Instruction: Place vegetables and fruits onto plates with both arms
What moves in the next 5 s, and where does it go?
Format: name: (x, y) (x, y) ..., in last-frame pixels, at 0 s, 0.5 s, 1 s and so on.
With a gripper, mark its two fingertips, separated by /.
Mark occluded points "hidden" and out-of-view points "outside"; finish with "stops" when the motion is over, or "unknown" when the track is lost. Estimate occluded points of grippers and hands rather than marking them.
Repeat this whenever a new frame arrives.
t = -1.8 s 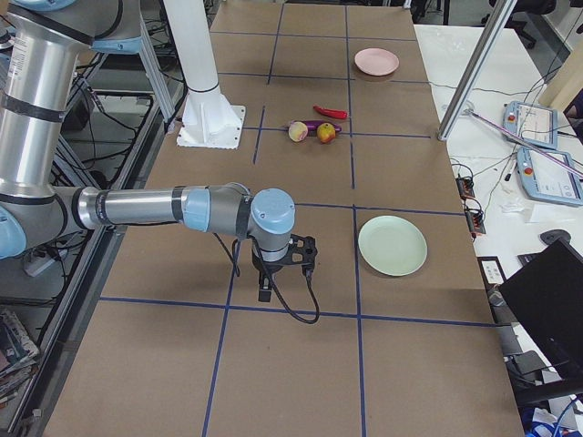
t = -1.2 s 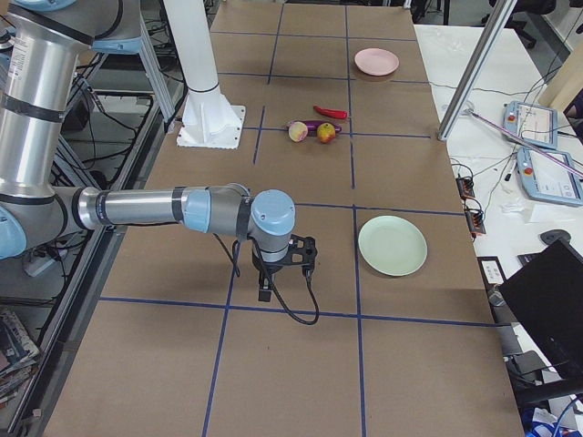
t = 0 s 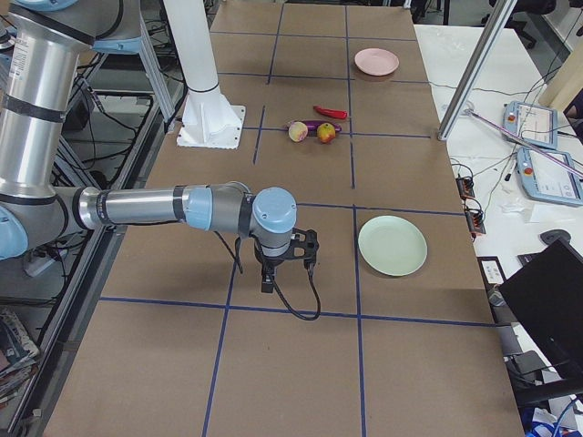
pale peach: (298, 131) hidden hidden hidden hidden hidden (298, 131) (297, 132) (298, 133) (317, 142) (336, 151)
robot's left gripper: outside outside outside/(304, 0) outside/(304, 1) outside/(304, 0) outside/(304, 0) outside outside outside outside/(306, 0) (316, 10)/(313, 13)
robot's right gripper: (271, 254)/(268, 285) (276, 244)/(275, 275) (292, 212)/(289, 239) (299, 160)/(293, 183) (305, 123)/(294, 139) (315, 119)/(301, 131) (313, 125)/(299, 136) (307, 128)/(293, 139) (305, 128)/(292, 137) (307, 112)/(294, 123) (331, 121)/(320, 134)

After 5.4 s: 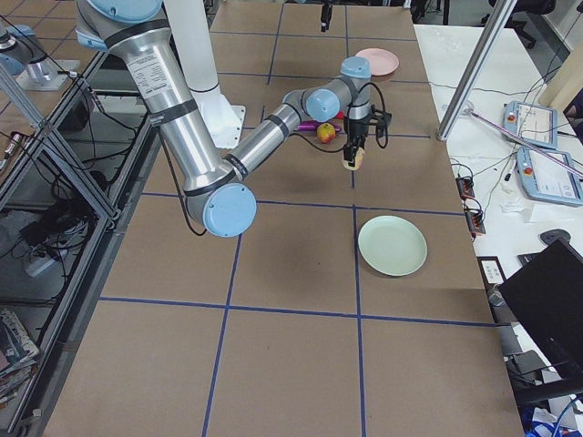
pale peach: (353, 158) (368, 189) (383, 220) (390, 240) (384, 238) (378, 236) stops
purple eggplant: (313, 127) (313, 127) (313, 127) (313, 127) (313, 127) (313, 127) (328, 105) (348, 76) (367, 48) (382, 45) (384, 49)
robot's left gripper: (324, 33)/(321, 35) (327, 60)/(323, 63) (332, 82)/(328, 88) (325, 104)/(321, 111) (310, 116)/(308, 124) (304, 121)/(302, 130) (310, 116)/(309, 120) (327, 76)/(328, 79) (354, 50)/(355, 53) (371, 47)/(372, 50) (374, 53)/(374, 56)
robot's right gripper: (360, 151)/(352, 165) (391, 196)/(387, 213) (401, 225)/(399, 242) (399, 223)/(397, 244) (401, 218)/(399, 240) (400, 214)/(397, 237) (392, 191)/(387, 215) (368, 149)/(357, 169) (340, 130)/(328, 147) (328, 122)/(316, 137) (331, 124)/(318, 137)

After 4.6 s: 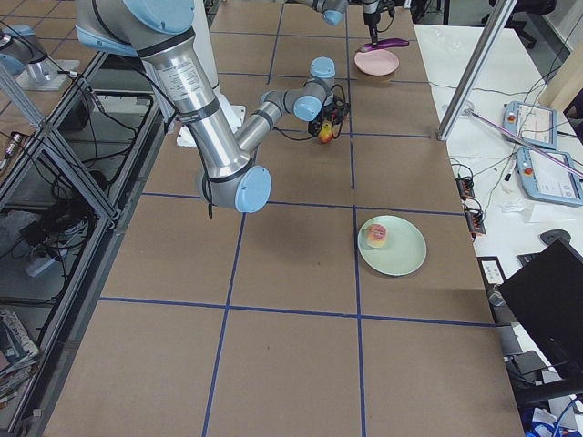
red-yellow pomegranate: (326, 133) (326, 133) (326, 133) (332, 134) (347, 136) (363, 138) (376, 166) (388, 205) (400, 242) (412, 251) (414, 252)
purple eggplant: (383, 45) (384, 49) (385, 54) stops
red chili pepper: (331, 113) (331, 113) (331, 113) (331, 113) hidden hidden hidden hidden (348, 87) (367, 61) (372, 62)
robot's left gripper: (371, 48)/(372, 51) (374, 54)/(375, 57) (376, 49)/(377, 58) (379, 49)/(381, 58) (366, 71)/(365, 78) (348, 97)/(345, 104) (337, 114)/(333, 120) (341, 112)/(339, 115) (354, 88)/(353, 92) (373, 60)/(373, 64) (379, 56)/(381, 60)
robot's right gripper: (328, 122)/(316, 136) (332, 124)/(319, 137) (334, 123)/(320, 135) (333, 126)/(319, 138) (332, 127)/(321, 137) (358, 126)/(348, 138) (394, 173)/(387, 188) (404, 223)/(400, 239) (399, 235)/(395, 250) (399, 223)/(397, 243) (397, 187)/(392, 209)

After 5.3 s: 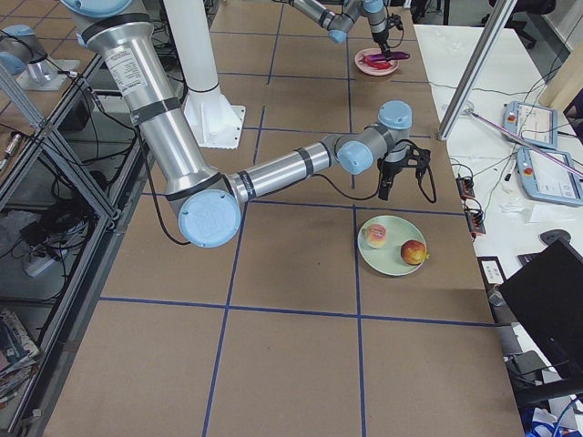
robot's left gripper: (381, 56)/(386, 63) (382, 45)/(386, 54) (373, 16)/(373, 21) (353, 4)/(350, 9) outside outside outside outside outside stops
robot's right gripper: (391, 177)/(384, 199) (381, 175)/(373, 198) (370, 211)/(367, 239) (334, 253)/(334, 284) (312, 241)/(312, 272) (297, 237)/(295, 267) (293, 240)/(291, 270) (292, 241)/(290, 272) stops

